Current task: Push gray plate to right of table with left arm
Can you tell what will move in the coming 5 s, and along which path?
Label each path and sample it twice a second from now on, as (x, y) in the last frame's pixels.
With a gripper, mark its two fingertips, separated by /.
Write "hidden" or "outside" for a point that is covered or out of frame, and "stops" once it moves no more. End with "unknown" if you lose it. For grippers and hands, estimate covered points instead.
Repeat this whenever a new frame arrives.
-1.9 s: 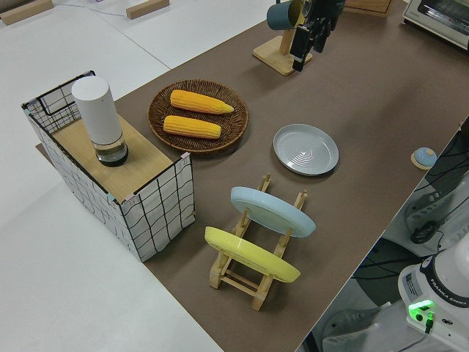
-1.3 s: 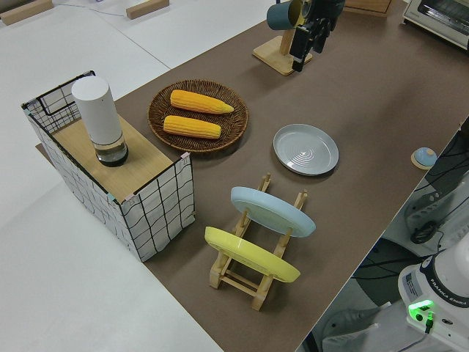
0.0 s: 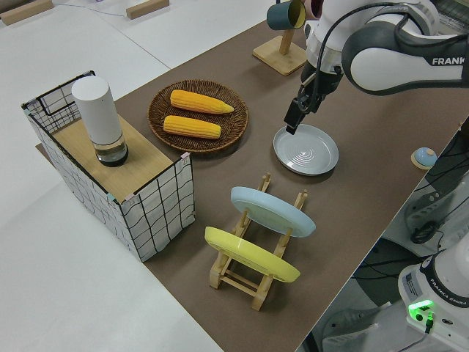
gray plate: (306, 150) (306, 150) (306, 150) (306, 150) (306, 150) (306, 150) (306, 149) (306, 147) (306, 145) (322, 129) (339, 114)
black robot gripper: (290, 133)/(312, 111) (288, 154)/(308, 131) (286, 175)/(303, 151) (284, 179)/(302, 154) (283, 182)/(301, 157) (287, 175)/(297, 162) (290, 171)/(295, 163) (291, 169)/(295, 163) (292, 166)/(295, 163) (314, 151)/(316, 147) (335, 136)/(337, 132)

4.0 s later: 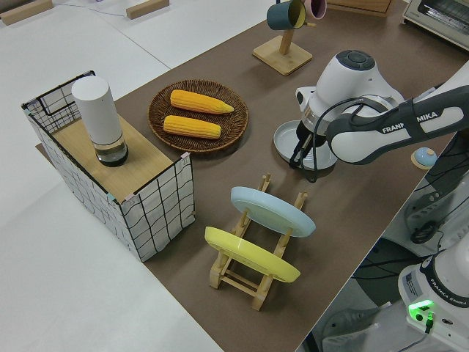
gray plate: (306, 145) (322, 129) (339, 114) (351, 104) (361, 96) (368, 89) (374, 83) stops
black robot gripper: (292, 166)/(295, 163) (314, 151)/(316, 147) (335, 136)/(337, 132) (349, 126)/(351, 122) (361, 117)/(363, 114) (370, 110)/(372, 106) (378, 103)/(380, 99) (377, 107)/(389, 91) (373, 104)/(386, 87) (368, 100)/(382, 83) (359, 93)/(373, 77)

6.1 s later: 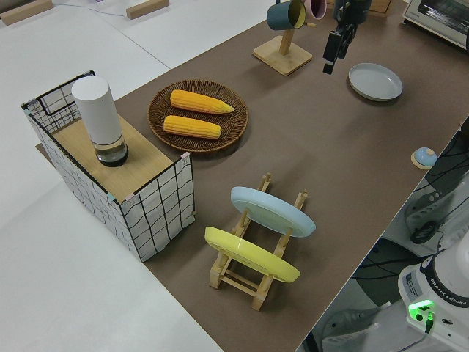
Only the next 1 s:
black robot gripper: (328, 73)/(341, 57) (312, 66)/(331, 50) (297, 59)/(321, 43)

